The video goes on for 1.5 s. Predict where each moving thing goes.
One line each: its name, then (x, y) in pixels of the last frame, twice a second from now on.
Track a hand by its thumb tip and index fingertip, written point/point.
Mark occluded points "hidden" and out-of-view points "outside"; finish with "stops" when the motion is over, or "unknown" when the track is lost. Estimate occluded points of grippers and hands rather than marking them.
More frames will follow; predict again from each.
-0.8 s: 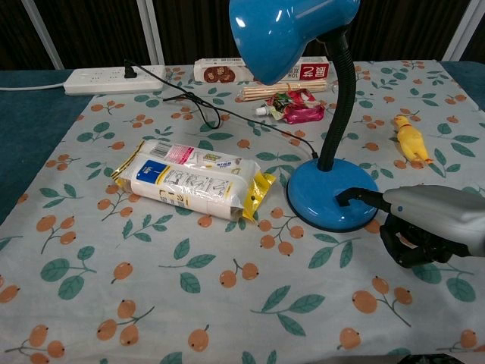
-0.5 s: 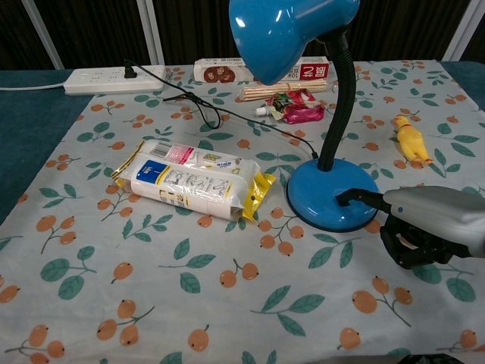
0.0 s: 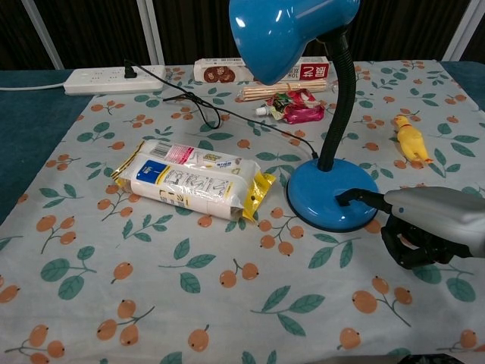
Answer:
five-fingered robot hand: (405, 260)/(338, 200) (406, 261)/(338, 200) (406, 260)/(338, 201) (416, 235)/(350, 171)

